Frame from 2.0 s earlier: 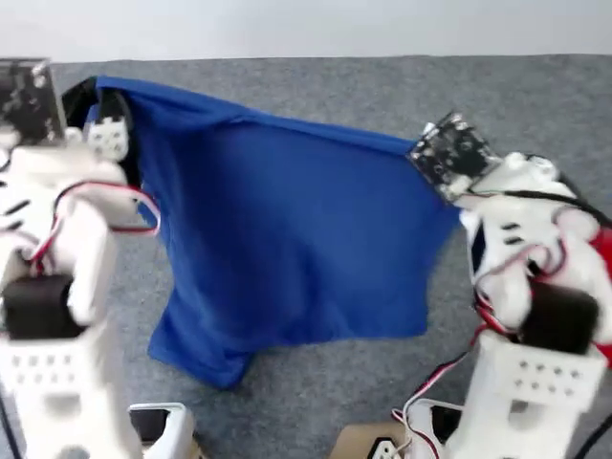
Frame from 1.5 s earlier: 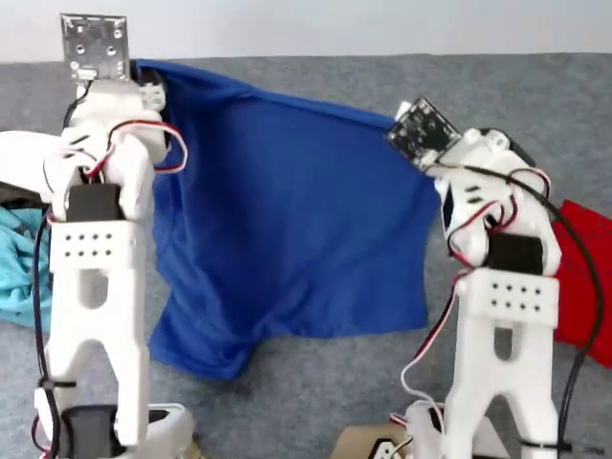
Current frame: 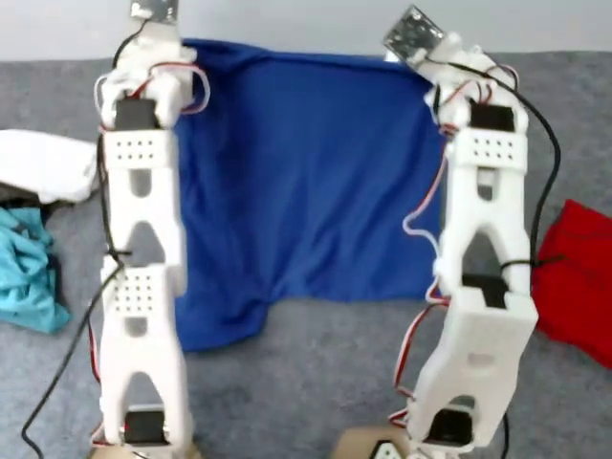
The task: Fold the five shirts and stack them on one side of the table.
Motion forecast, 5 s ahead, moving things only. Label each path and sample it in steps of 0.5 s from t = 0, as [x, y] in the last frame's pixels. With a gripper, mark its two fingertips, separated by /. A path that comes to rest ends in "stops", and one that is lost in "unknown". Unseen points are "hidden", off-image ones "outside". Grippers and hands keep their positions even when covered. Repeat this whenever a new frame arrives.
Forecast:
blue printed T-shirt: [298, 186] [294, 218] [292, 241] [292, 254] stops
left gripper: [173, 54]/[182, 56] [171, 128]/[180, 131] [172, 198]/[180, 201] [177, 263]/[185, 268] [153, 279]/[162, 284] [163, 281]/[182, 289] [152, 279]/[176, 290] [137, 269]/[161, 279] [154, 230]/[177, 235] [166, 210]/[187, 212] [174, 201]/[192, 202]
right gripper: [425, 85]/[432, 79] [429, 151]/[437, 146] [434, 202]/[442, 197] [438, 230]/[446, 225] [433, 251]/[441, 246] [435, 251]/[444, 246] [434, 246]/[452, 238] [430, 239]/[460, 227] [421, 240]/[448, 230] [417, 243]/[444, 233] [418, 247]/[444, 237]

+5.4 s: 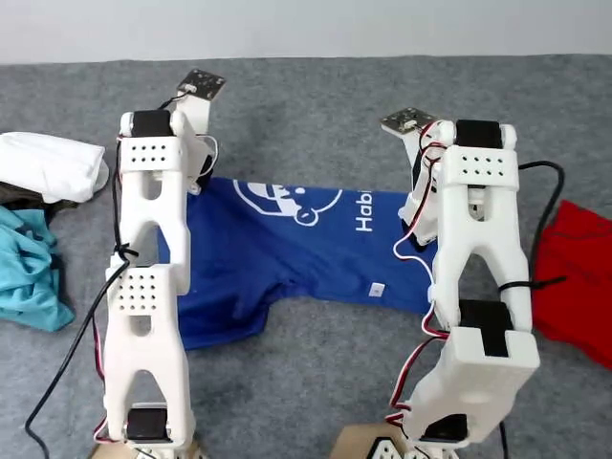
left gripper: [181, 194]/[196, 195] [181, 194]/[210, 196] [173, 183]/[199, 180] [173, 186]/[194, 183] [177, 191]/[194, 185] [188, 220]/[205, 212] [183, 224]/[198, 216] [185, 202]/[203, 195] [174, 191]/[194, 187] outside outside
right gripper: [419, 250]/[444, 239] [419, 250]/[444, 239] [411, 246]/[435, 235] [387, 236]/[408, 225] [381, 223]/[400, 212] [392, 227]/[407, 217] [407, 215]/[424, 208] [387, 195]/[404, 187] [370, 196]/[386, 187] [318, 222]/[331, 211] [268, 262]/[276, 249]

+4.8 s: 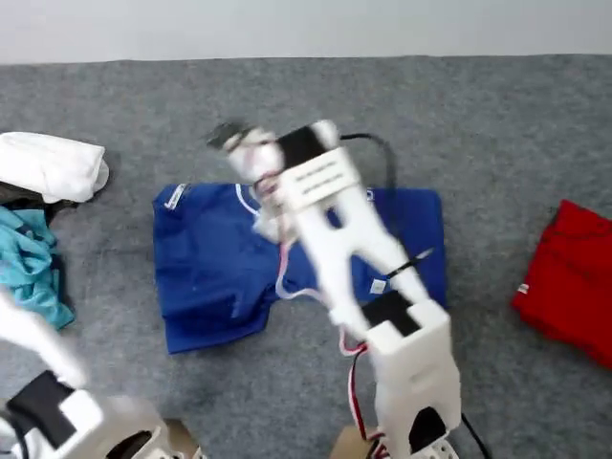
right gripper: [282, 241]/[292, 229] [246, 295]/[252, 280] [223, 325]/[227, 307] [218, 321]/[222, 297] [201, 327]/[204, 296] [194, 328]/[196, 302] [191, 326]/[193, 310] [189, 313]/[191, 301] [191, 286]/[194, 275] [193, 259]/[196, 249] [195, 229]/[198, 220]

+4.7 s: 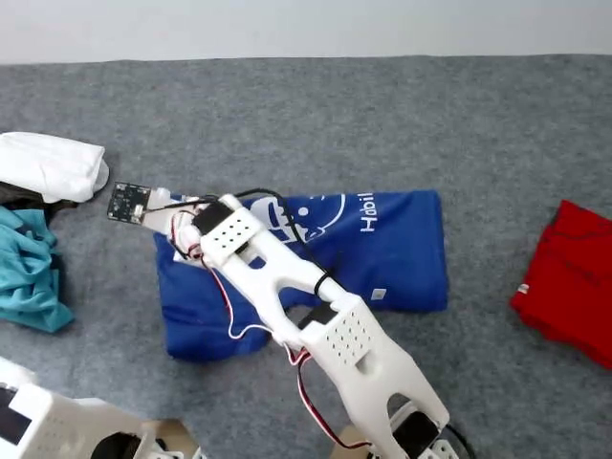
right gripper: [194, 249]/[197, 239] [196, 223]/[199, 212] [194, 225]/[198, 208] [197, 254]/[202, 234] [214, 283]/[222, 264] [220, 291]/[228, 272] [218, 299]/[225, 281] [224, 308]/[230, 290] [217, 310]/[224, 291] [209, 323]/[214, 304] [200, 336]/[204, 317]

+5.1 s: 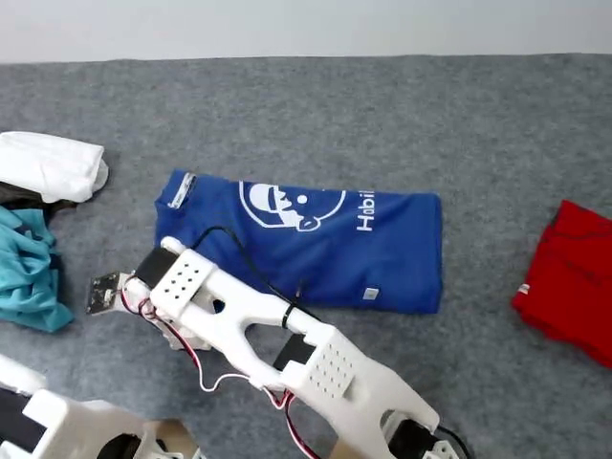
blue printed T-shirt: [291, 251] [291, 251] [292, 251] [297, 248] [302, 245] stops
right gripper: [198, 339]/[202, 319] [200, 323]/[204, 310] [204, 301]/[207, 292] [223, 269]/[227, 260] [242, 237]/[247, 228] [253, 214]/[259, 206] [231, 229]/[237, 220] [220, 241]/[225, 231] [214, 250]/[219, 239] [207, 249]/[211, 239] [197, 244]/[201, 234]

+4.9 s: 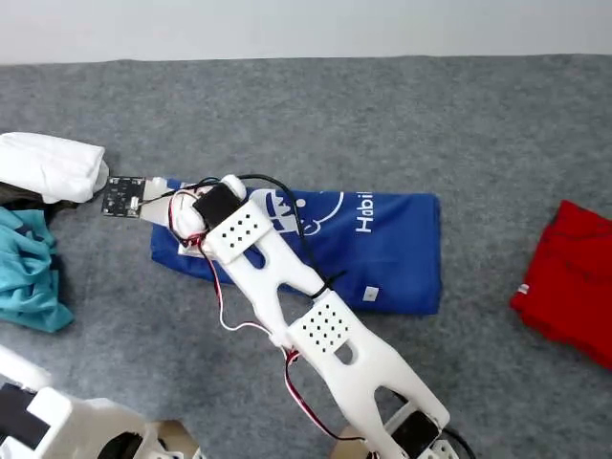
left gripper: outside outside outside outside outside outside outside outside [230, 213]/[245, 216] [306, 216]/[319, 223] [344, 219]/[358, 227]
right gripper: [200, 244]/[204, 233] [187, 247]/[191, 236] [189, 241]/[193, 230] [219, 227]/[224, 217] [233, 247]/[240, 235] [243, 260]/[251, 246] [245, 242]/[254, 228] [315, 237]/[326, 226] [473, 265]/[488, 261] [537, 308]/[551, 310] [538, 330]/[552, 334]

